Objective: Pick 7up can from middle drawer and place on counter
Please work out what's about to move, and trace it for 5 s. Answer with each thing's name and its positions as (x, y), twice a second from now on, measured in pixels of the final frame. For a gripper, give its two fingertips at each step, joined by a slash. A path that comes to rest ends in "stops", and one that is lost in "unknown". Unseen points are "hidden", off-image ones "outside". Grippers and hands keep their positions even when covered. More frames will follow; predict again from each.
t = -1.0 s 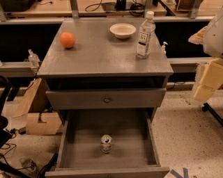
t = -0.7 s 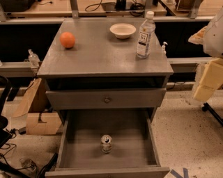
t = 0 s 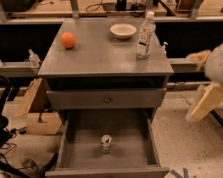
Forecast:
robot gripper: (187, 58)/(188, 120) (178, 80)/(174, 134) (168, 89)/(158, 138) (161, 95)/(147, 140) (152, 98)/(140, 141) (136, 108)/(127, 148) (125, 115)/(119, 153) (116, 121)/(112, 156) (109, 124)/(106, 159) (103, 130)/(100, 155) (99, 135)/(97, 150)

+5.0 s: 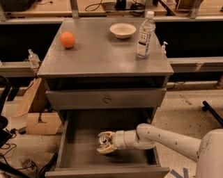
7up can: (105, 145) (111, 133) (121, 117) (117, 94) (114, 71) (106, 60) (98, 49) (93, 42) (91, 44) stops
robot gripper: (99, 135)/(97, 150) (106, 122)/(103, 135) (115, 104)/(110, 117) (114, 80)/(106, 92) (112, 56)/(101, 66) (104, 45)/(93, 55) (97, 34)/(85, 43) (91, 28)/(80, 36) (91, 31)/(79, 39) stops

